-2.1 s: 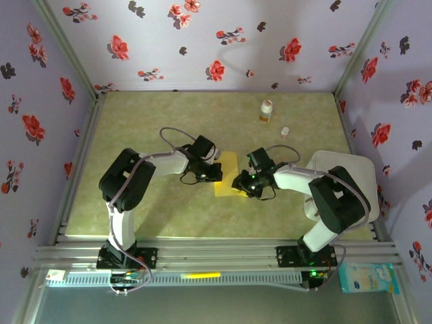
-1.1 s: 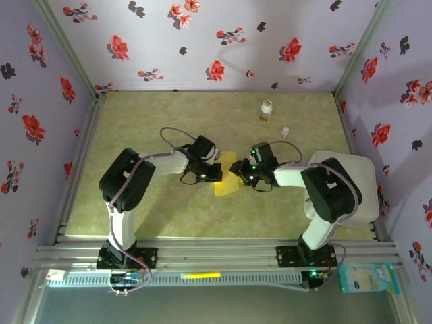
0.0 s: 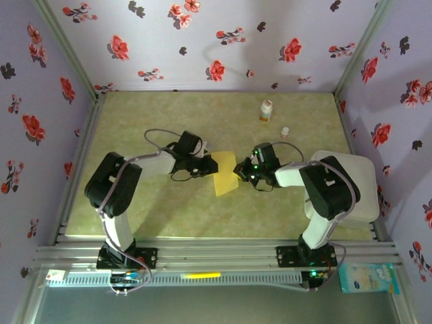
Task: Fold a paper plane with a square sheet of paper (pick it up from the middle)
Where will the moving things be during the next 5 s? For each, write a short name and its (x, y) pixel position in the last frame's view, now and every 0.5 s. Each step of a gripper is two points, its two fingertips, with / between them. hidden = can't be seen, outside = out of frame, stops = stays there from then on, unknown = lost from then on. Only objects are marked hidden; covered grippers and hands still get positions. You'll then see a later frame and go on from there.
yellow paper sheet: (225, 171) (237, 168) (241, 167) (233, 171) (225, 174) (221, 175) stops
robot's left gripper: (217, 172)/(218, 171) (211, 161)/(214, 160) (191, 153)/(200, 151) (165, 152)/(180, 149) (137, 157)/(154, 148) (165, 159)/(177, 154) (197, 173)/(204, 170) (204, 174)/(211, 171) (205, 177)/(212, 173) (207, 178)/(212, 175) (210, 175)/(213, 174)
robot's right gripper: (234, 172)/(234, 172) (243, 159)/(243, 159) (251, 160)/(251, 160) (255, 155)/(255, 155) (219, 171)/(220, 171) (217, 162)/(227, 163) (230, 171)/(230, 171) (228, 174)/(228, 175) stops

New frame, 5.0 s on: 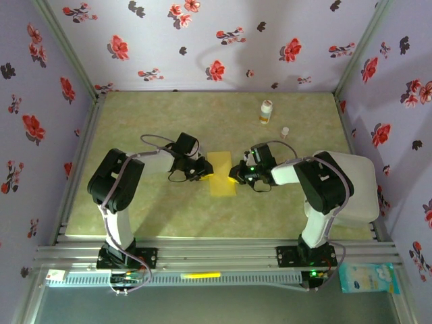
yellow paper sheet: (221, 174) (221, 174) (221, 173) (221, 173) (220, 173) (220, 172) (220, 172) (219, 172) (216, 173) (213, 175) (211, 176)
robot's left gripper: (210, 175)/(213, 174) (211, 175)/(211, 175) (212, 172)/(212, 172) (212, 172)/(212, 172) (212, 171)/(212, 171) (212, 171)/(212, 171) (212, 172)/(212, 172) (211, 172)/(212, 172) (197, 162)/(202, 158) (212, 147)/(214, 146) (214, 164)/(215, 163)
robot's right gripper: (228, 177)/(229, 177) (226, 174)/(229, 176) (214, 184)/(221, 180) (213, 197)/(220, 188) (212, 195)/(218, 187) (215, 192)/(218, 188) (216, 190)/(217, 189) (217, 189)/(217, 189) (215, 188)/(215, 188) (209, 189)/(209, 189) (207, 190)/(207, 190)

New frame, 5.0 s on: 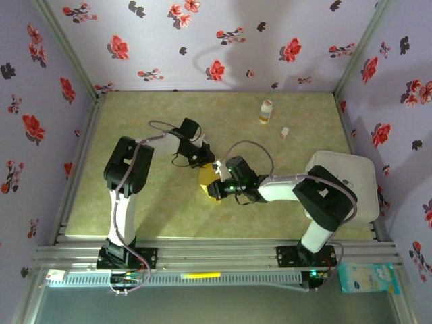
robot's right gripper: (207, 190)/(207, 190) (212, 186)/(212, 186) (216, 185)/(216, 185) stops

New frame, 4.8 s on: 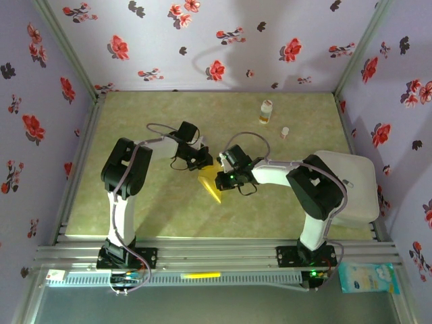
robot's left gripper: (213, 166)/(213, 166) (211, 166)/(212, 165) (207, 162)/(210, 161) (209, 174)/(209, 174) (211, 179)/(211, 179) (209, 182)/(209, 182) stops
robot's right gripper: (218, 185)/(218, 185) (218, 185)/(218, 185) (218, 185)/(218, 185) (217, 185)/(217, 185) (217, 185)/(217, 185) (217, 185)/(218, 185) (217, 184)/(217, 184) (218, 177)/(224, 177) (209, 189)/(209, 189) (208, 192)/(208, 192) (210, 196)/(210, 196)

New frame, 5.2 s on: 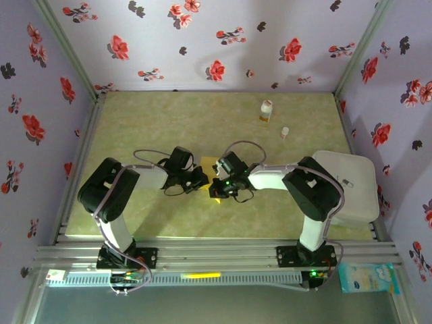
robot's left gripper: (209, 184)/(209, 184) (208, 183)/(208, 183) (209, 183)/(209, 183) (209, 183)/(209, 183) (209, 183)/(209, 183) (211, 182)/(211, 182) (207, 183)/(207, 183) (199, 178)/(199, 178) (193, 169)/(194, 169) (203, 178)/(203, 178) (202, 179)/(203, 179)
robot's right gripper: (211, 196)/(211, 196) (215, 201)/(215, 201) (220, 200)/(220, 200) (212, 190)/(212, 190) (214, 193)/(215, 193) (215, 193)/(215, 193) (215, 192)/(215, 192) (215, 192)/(215, 192) (215, 192)/(215, 192) (215, 192)/(215, 192) (209, 186)/(209, 186)

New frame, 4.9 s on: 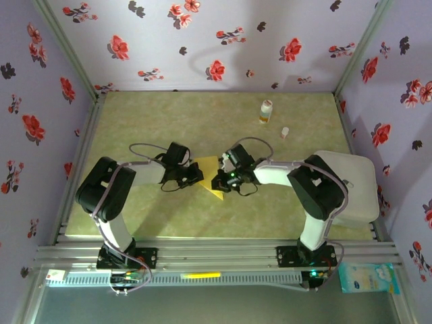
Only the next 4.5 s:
robot's left gripper: (202, 179)/(203, 179) (202, 179)/(203, 179) (202, 179)/(202, 179) (202, 179)/(202, 179) (203, 179)/(203, 179) (203, 179)/(203, 179) (203, 177)/(203, 176) (213, 185)/(213, 185) (206, 182)/(206, 182) (192, 175)/(194, 174)
robot's right gripper: (212, 189)/(212, 189) (208, 189)/(208, 189) (208, 189)/(208, 189) (206, 187)/(206, 187) (219, 198)/(219, 198) (217, 193)/(217, 193) stops

